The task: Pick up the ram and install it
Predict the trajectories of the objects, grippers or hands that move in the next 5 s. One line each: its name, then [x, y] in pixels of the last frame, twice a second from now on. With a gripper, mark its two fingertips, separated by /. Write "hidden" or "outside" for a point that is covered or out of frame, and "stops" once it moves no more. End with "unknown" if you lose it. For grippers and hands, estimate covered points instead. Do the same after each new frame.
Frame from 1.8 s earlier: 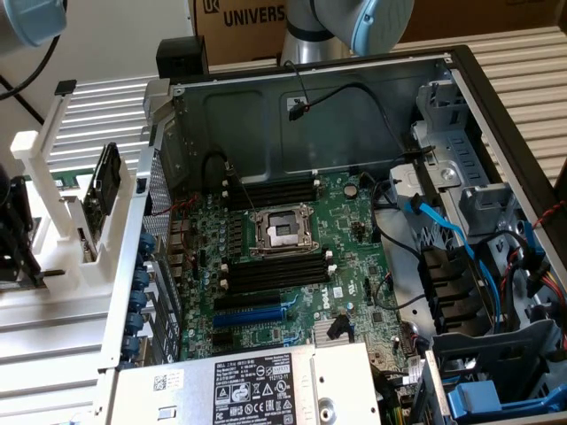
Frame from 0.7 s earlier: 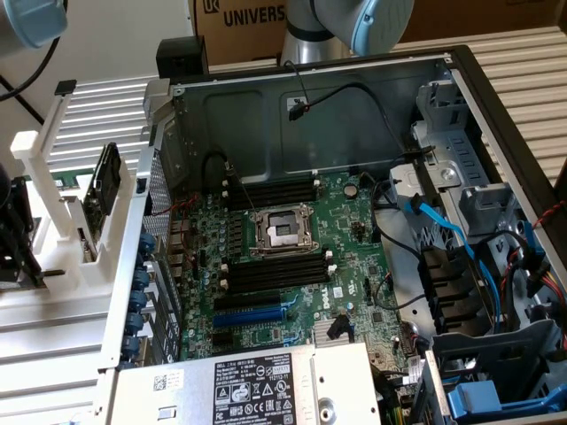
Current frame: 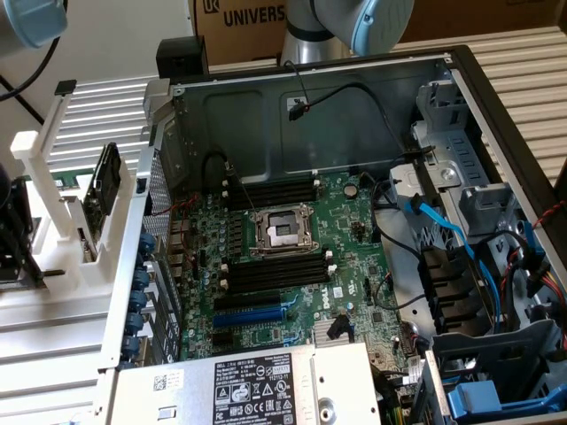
green RAM stick: [16, 277] [16, 277] [16, 277] [16, 277] [16, 277] [15, 272] [10, 260] [4, 247] [3, 226] [2, 205] [1, 188]
black robot gripper: [21, 284]/[24, 273] [21, 283]/[23, 274] [21, 282]/[23, 275] [21, 282]/[23, 275] [21, 282]/[23, 275] [17, 272]/[19, 265] [10, 259]/[13, 252] [3, 246]/[6, 239] outside outside outside

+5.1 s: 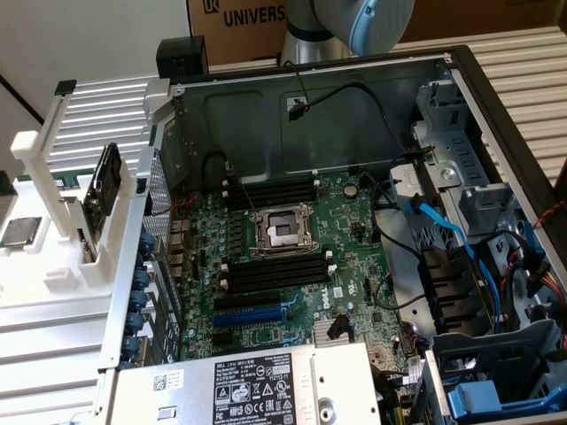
green RAM stick: [1, 184] [1, 183] [1, 181] [1, 178] [1, 173] [1, 167] [1, 162] [2, 157] [3, 153] [4, 148] [5, 144]

